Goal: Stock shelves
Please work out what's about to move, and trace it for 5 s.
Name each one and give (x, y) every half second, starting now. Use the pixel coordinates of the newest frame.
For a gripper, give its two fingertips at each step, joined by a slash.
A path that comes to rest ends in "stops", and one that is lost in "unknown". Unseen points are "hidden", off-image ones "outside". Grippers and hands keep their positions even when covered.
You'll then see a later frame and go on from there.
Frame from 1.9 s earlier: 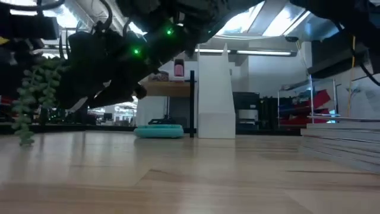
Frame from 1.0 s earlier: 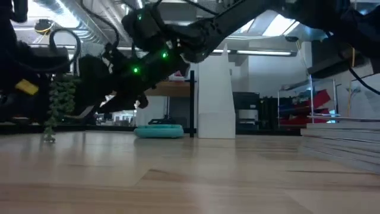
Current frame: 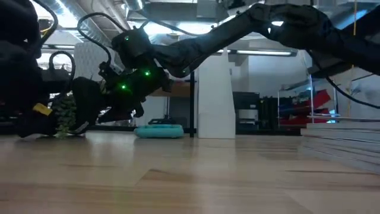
potted succulent plant: (81, 109) (81, 110) (80, 111) (80, 111) (80, 111) (80, 111) (81, 111) (85, 111) (90, 111) stops
left gripper: (72, 128)/(62, 124) (72, 129)/(62, 125) (63, 129)/(53, 125) (47, 112)/(35, 110) (48, 107)/(36, 107) (64, 117)/(52, 117) (76, 121)/(66, 121) (79, 123)/(69, 121) (85, 118)/(75, 117) (89, 102)/(80, 104) (94, 87)/(86, 91)
right gripper: (74, 132)/(98, 121) (76, 133)/(109, 123) (83, 130)/(113, 125) (85, 130)/(107, 123) (146, 117)/(144, 107) (233, 93)/(201, 83) (248, 79)/(206, 70) (237, 81)/(202, 72) (237, 71)/(208, 62) (245, 47)/(228, 37) (252, 23)/(248, 12)

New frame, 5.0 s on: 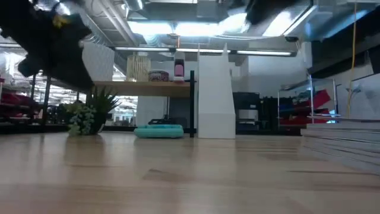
brown kraft notebook: (347, 126) (347, 126) (347, 126) (347, 126) (347, 126) (347, 126) (346, 116) (344, 92) (341, 68) (315, 51) (288, 33)
left gripper: (94, 87)/(86, 91) (89, 71)/(86, 82) (84, 54)/(87, 73) (89, 66)/(90, 82) (94, 74)/(94, 89) (100, 76)/(98, 90) (103, 78)/(101, 92) (102, 78)/(101, 92) (102, 78)/(101, 92) (101, 68)/(101, 81) (100, 58)/(101, 71)

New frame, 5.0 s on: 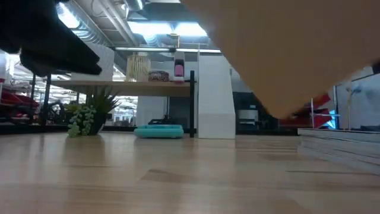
brown kraft notebook: (288, 33) (222, 43) (154, 33) (159, 30) (145, 52) (125, 67) (105, 71) (109, 71) (118, 71) (122, 71) (118, 71)
left gripper: (100, 58)/(101, 71) (83, 35)/(84, 51) (45, 24)/(39, 43) outside outside outside (37, 32)/(39, 45) (60, 76)/(55, 65) (57, 112)/(61, 99) (72, 95)/(70, 89) (79, 77)/(74, 75)
right gripper: outside outside outside outside (169, 0)/(172, 0) (166, 0)/(170, 0) (161, 0)/(167, 0) (158, 0)/(164, 0) (156, 0)/(162, 0) (156, 0)/(161, 0) (157, 15)/(164, 17)

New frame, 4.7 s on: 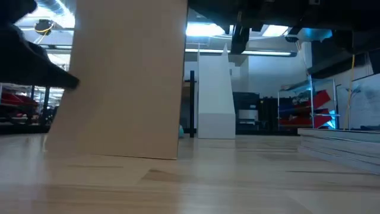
brown kraft notebook: (123, 71) (115, 71) (107, 70) (105, 70) (127, 53) (185, 15) (210, 21) (212, 18) (218, 19) (217, 31) (213, 48)
boxed pink bottle: hidden hidden hidden hidden hidden (179, 67) (184, 71) stops
left gripper: (80, 83)/(74, 80) (79, 73)/(74, 72) (79, 63)/(75, 63) (78, 61)/(74, 62) (75, 59)/(76, 50) (68, 74)/(66, 68) (65, 79)/(62, 73) stops
right gripper: (156, 0)/(161, 0) (157, 26)/(165, 28) (159, 51)/(169, 55) (139, 45)/(153, 50) (156, 23)/(168, 28) outside (218, 15)/(213, 11) (218, 9)/(212, 5) (223, 12)/(217, 7) (221, 25)/(214, 22) (214, 44)/(209, 41)

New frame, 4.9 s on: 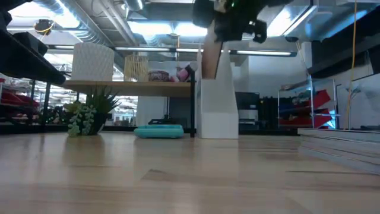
brown kraft notebook: (213, 44) (210, 65) (208, 86) (205, 92) stops
left gripper: (65, 80)/(62, 74) (65, 80)/(62, 74) (65, 80)/(62, 74) (65, 80)/(62, 74) (65, 80)/(62, 74) (65, 80)/(62, 74) (65, 80)/(62, 74) (111, 48)/(107, 40) (176, 23)/(161, 23) (186, 40)/(173, 40) (182, 61)/(175, 59)
right gripper: (215, 40)/(210, 37) (211, 60)/(206, 56) (207, 79)/(203, 75) (205, 83)/(197, 79) (203, 84)/(190, 80) (202, 59)/(188, 58) (195, 21)/(176, 22) (192, 11)/(177, 5) outside outside outside

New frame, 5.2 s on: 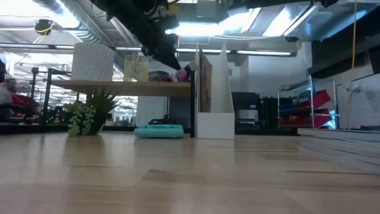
boxed pink bottle: (185, 72) (175, 70) (171, 67) stops
brown-spined notebook: (343, 135) (343, 135) (343, 135) (343, 135) (342, 135) (340, 136) (337, 137) (334, 136) (332, 135) (331, 134) (328, 133)
stack of notebooks: (346, 153) (346, 153) (346, 153) (346, 153) (345, 154) (344, 155) (343, 156) (342, 157) (341, 156) (340, 156) (338, 156)
left gripper: (180, 70)/(176, 65) (177, 77)/(171, 73) (178, 70)/(171, 66) (188, 37)/(180, 34) outside outside (156, 17)/(150, 21) (156, 16)/(150, 21) (155, 18)/(148, 25) (153, 23)/(147, 30) (153, 23)/(147, 30)

